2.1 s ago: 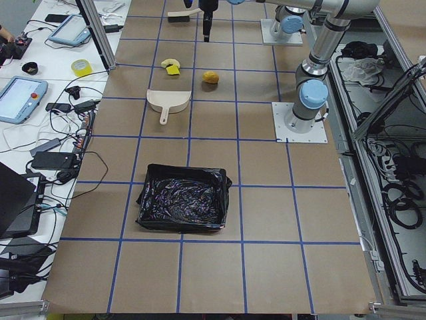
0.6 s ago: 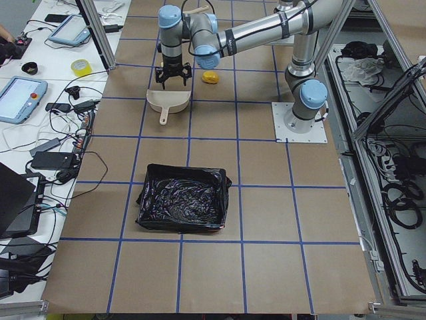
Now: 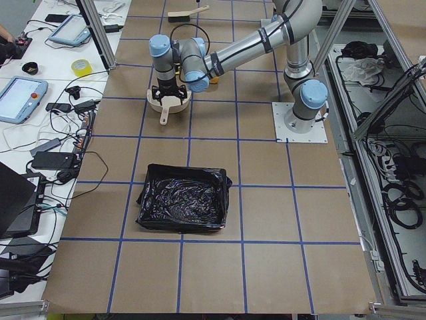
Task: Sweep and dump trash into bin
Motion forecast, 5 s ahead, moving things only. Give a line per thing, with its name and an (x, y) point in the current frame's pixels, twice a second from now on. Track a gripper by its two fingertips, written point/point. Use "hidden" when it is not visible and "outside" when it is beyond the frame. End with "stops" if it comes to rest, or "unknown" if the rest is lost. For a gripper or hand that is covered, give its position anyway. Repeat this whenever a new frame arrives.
hand brush with black bristles: (182, 15) (182, 15) (182, 15) (183, 16) (183, 16) (183, 15) (182, 20) (181, 29) (180, 38) (179, 46) (178, 53)
left gripper: (160, 105)/(182, 104) (155, 109)/(176, 109) (154, 115)/(175, 115) (156, 120)/(173, 120) (159, 120)/(168, 120) (158, 119)/(166, 119) stops
right gripper: (198, 3)/(198, 1) (200, 9)/(200, 5) (201, 12)/(201, 8) (201, 13)/(201, 9) (201, 13)/(201, 9) (201, 12)/(201, 8) (201, 18)/(201, 14) (200, 27)/(200, 23) (200, 37)/(200, 32) (197, 44)/(197, 40) (194, 52)/(194, 47)

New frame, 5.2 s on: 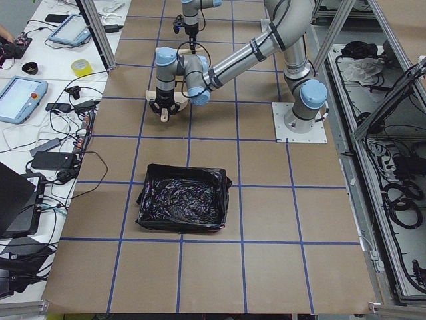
beige dustpan: (166, 101) (167, 101) (167, 100) (168, 100) (171, 101) (174, 103) (180, 103) (191, 101) (202, 100) (206, 99) (208, 99)
hand brush with black bristles: (177, 56) (176, 64) (174, 71) (173, 76) (173, 72) (174, 67) (178, 63) (188, 60) (198, 57) (206, 60) (212, 66)
yellow sponge piece: hidden hidden hidden (162, 90) (163, 93) (164, 96) (169, 98) (180, 98) (190, 97) (195, 97) (196, 97)
curved croissant: hidden hidden hidden hidden hidden hidden (172, 95) (183, 94) (194, 94) (198, 94) (200, 94)
left gripper: (160, 117)/(168, 117) (161, 116)/(169, 116) (162, 115)/(170, 115) (163, 115)/(171, 115) (165, 116)/(173, 116) (167, 118)/(175, 118) (174, 118)/(182, 118) (186, 116)/(194, 116) (198, 114)/(207, 114) (204, 114)/(212, 114) (206, 114)/(214, 114)
right gripper: (193, 54)/(193, 49) (193, 63)/(193, 58) (193, 71)/(193, 67) (192, 77)/(192, 73) (193, 73)/(193, 69) (193, 68)/(193, 64) (197, 64)/(197, 60) (208, 62)/(208, 58) (218, 59)/(218, 55) (226, 61)/(226, 57) (232, 67)/(232, 63)

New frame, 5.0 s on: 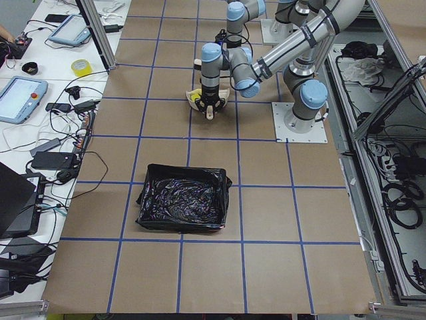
beige dustpan: (208, 99) (208, 100) (208, 100) (207, 100) (205, 102) (201, 106) (197, 110) (196, 137) (196, 169) (196, 200) (191, 206)
hand brush with black bristles: (212, 66) (208, 73) (203, 79) (203, 80) (197, 66) (187, 45) (177, 23) (176, 17) (175, 13) stops
yellow sponge piece: (196, 97) (197, 98) (197, 98) (197, 99) hidden hidden hidden hidden hidden (180, 209) (177, 206)
orange bread roll: hidden hidden (201, 88) (196, 91) (191, 96) (185, 100) (179, 105) (177, 130) (176, 159) (175, 188) (172, 193)
left gripper: (206, 114)/(214, 114) (206, 114)/(214, 114) (206, 114)/(214, 114) (205, 114)/(213, 114) (202, 119)/(211, 119) (198, 127)/(207, 127) (194, 136)/(204, 136) (191, 167)/(202, 167) (189, 202)/(201, 202) (187, 238)/(201, 238) (180, 236)/(193, 237)
right gripper: (232, 67)/(232, 63) (228, 76)/(228, 72) (223, 83)/(224, 79) (223, 84)/(225, 80) (217, 69)/(218, 65) (207, 47)/(208, 43) (197, 25)/(197, 20) (195, 18)/(195, 13) (194, 14)/(194, 9) (193, 10)/(193, 6) (194, 10)/(194, 6)

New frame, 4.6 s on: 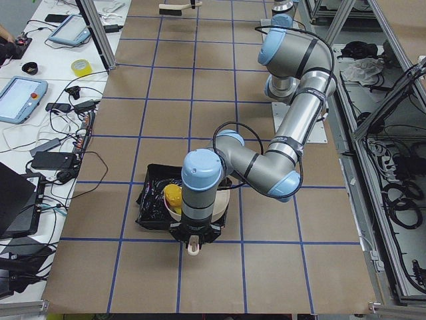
beige dustpan: (196, 207) (190, 206) (183, 206) (180, 201) (179, 193) (177, 187) (174, 170) (168, 139) (165, 111) (163, 86) (163, 93)
yellow sponge piece: (180, 209) (177, 205) (174, 201) (172, 199) hidden hidden (173, 213) stops
orange bread roll: (174, 195) (171, 192) (169, 190) (173, 185) (180, 181) stops
left gripper: (187, 245)/(200, 245) (178, 234)/(191, 235) (168, 222)/(182, 224) (165, 207)/(179, 211) (167, 191)/(180, 196) (162, 179)/(175, 184) (156, 165)/(168, 170) (148, 149)/(159, 154) (149, 128)/(159, 131) (154, 108)/(163, 108) (153, 113)/(162, 113)

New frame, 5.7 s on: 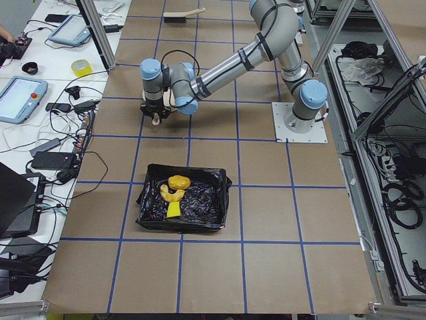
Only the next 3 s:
left gripper: (152, 120)/(160, 120) (159, 105)/(169, 104) (166, 89)/(178, 88) (175, 77)/(187, 75) (186, 67)/(194, 65) (198, 58)/(201, 55) (204, 53)/(205, 49)

